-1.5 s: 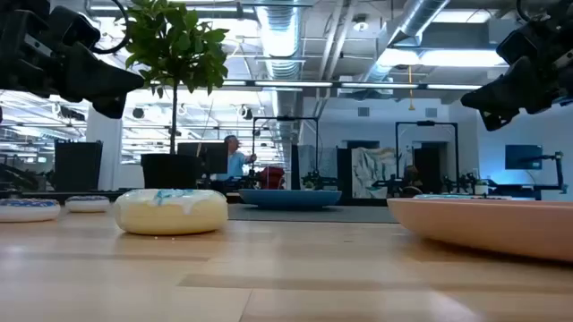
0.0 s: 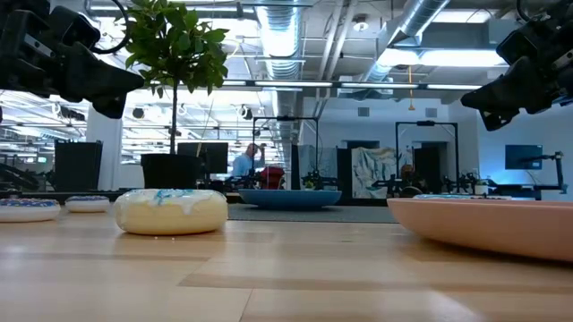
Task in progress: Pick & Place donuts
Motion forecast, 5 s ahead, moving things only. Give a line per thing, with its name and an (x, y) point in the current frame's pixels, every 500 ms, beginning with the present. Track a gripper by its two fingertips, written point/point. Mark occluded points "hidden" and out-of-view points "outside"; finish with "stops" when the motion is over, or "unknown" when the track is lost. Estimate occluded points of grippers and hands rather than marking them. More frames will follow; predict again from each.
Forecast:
robot's left gripper: (141, 83)/(140, 83) (141, 83)/(140, 83) (150, 84)/(149, 84) (152, 87)/(151, 88) (145, 83)/(144, 82) (148, 83)/(148, 82) (137, 79)/(136, 78) (125, 73)/(125, 73) (136, 67)/(136, 67) (101, 74)/(101, 74) (85, 134)/(85, 133)

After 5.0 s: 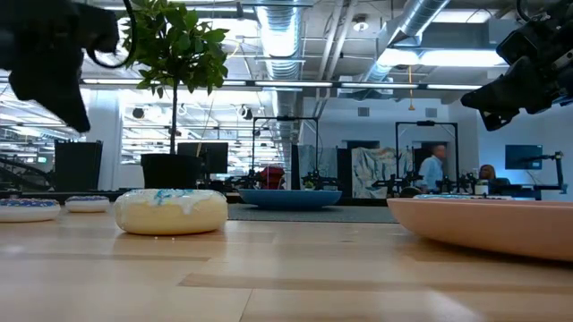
blue-frosted sprinkled donut: (26, 210) (28, 203) (30, 197) (21, 210) (20, 210) (20, 210) (20, 210) (20, 210) (20, 210) (21, 210) (32, 200)
robot's left gripper: (85, 134)/(85, 133) (39, 197)/(37, 203) (33, 205)/(31, 217) (34, 189)/(32, 201) (40, 184)/(44, 186) (32, 196)/(36, 200) (37, 206)/(37, 215) (22, 220)/(24, 235) (7, 225)/(12, 237) (7, 227)/(11, 236) (39, 200)/(44, 205)

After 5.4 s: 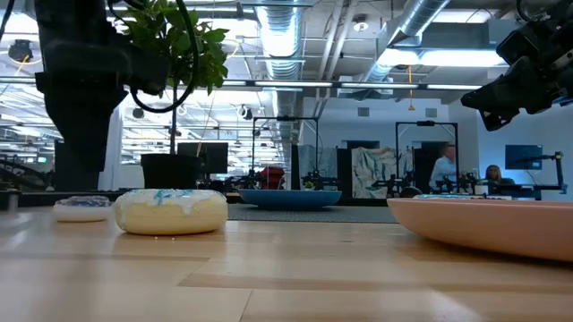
blue-frosted sprinkled donut: (82, 210) (82, 210) (82, 210) (82, 210) (81, 210) (81, 209) (91, 203) (142, 171) (216, 150) (268, 172) (282, 176)
robot's left gripper: (94, 174)/(100, 173) (100, 178)/(105, 179) (93, 204)/(99, 204) (82, 222)/(89, 225) (80, 224)/(89, 227) (76, 224)/(83, 228) (74, 224)/(80, 228) (120, 189)/(129, 189) (241, 138)/(255, 131) (270, 181)/(286, 180) (283, 176)/(298, 177)

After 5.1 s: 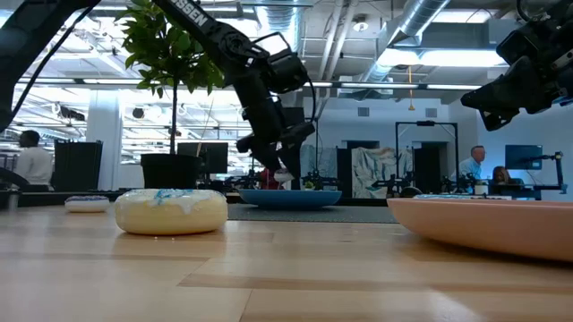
blue-frosted sprinkled donut: (284, 175) (285, 193) hidden hidden hidden hidden hidden hidden hidden hidden hidden
robot's left gripper: (283, 176)/(299, 176) (283, 198)/(299, 198) (288, 196)/(304, 195) (291, 182)/(316, 177) (331, 142)/(354, 130) (334, 109)/(335, 109) (267, 100)/(267, 100) (182, 126)/(182, 126) (166, 136)/(166, 136) (162, 142)/(162, 142) (157, 144)/(157, 144)
robot's right gripper: (463, 104)/(463, 104) (463, 104)/(463, 104) (463, 104)/(463, 104) (463, 104)/(463, 104) (463, 104)/(463, 104) (462, 104)/(462, 104) (461, 104)/(461, 104) (450, 94)/(450, 94) (421, 72)/(421, 72) (390, 120)/(390, 120) (429, 149)/(434, 148)

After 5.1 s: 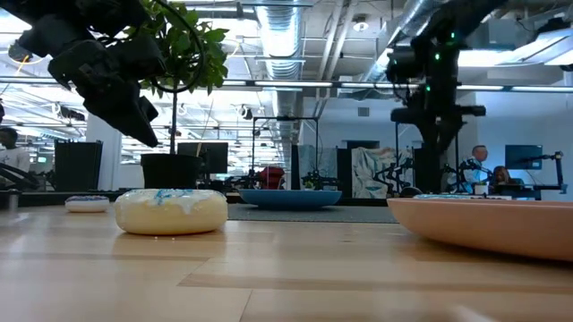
yellow iced donut: hidden hidden hidden hidden hidden hidden hidden (424, 157) (433, 107) (519, 149) (564, 193)
robot's right gripper: (432, 155)/(441, 154) (435, 184)/(455, 181) (437, 195)/(455, 193) (436, 196)/(454, 196) (439, 198)/(457, 197) (438, 206)/(455, 204) (436, 202)/(445, 201) (427, 160)/(435, 162) (423, 107)/(435, 113) (538, 165)/(567, 171) outside

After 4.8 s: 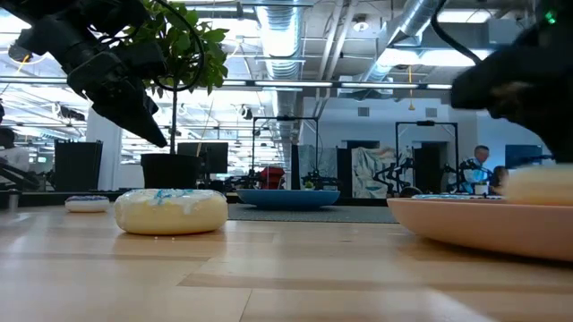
yellow iced donut: (562, 191) (566, 196) (569, 206) (569, 212) stops
robot's left gripper: (167, 144)/(167, 144) (167, 144)/(167, 144) (168, 145)/(168, 145) (168, 145)/(168, 145) (173, 139)/(173, 139) (170, 134)/(170, 134) (187, 97)/(187, 97) (132, 133)/(132, 133) (113, 156)/(123, 152) (114, 162)/(125, 160) (97, 198)/(108, 204)
robot's right gripper: outside outside outside outside (504, 144)/(524, 144) (445, 140)/(445, 141) (445, 118)/(445, 118) (440, 123)/(440, 123) (432, 127)/(432, 127) stops

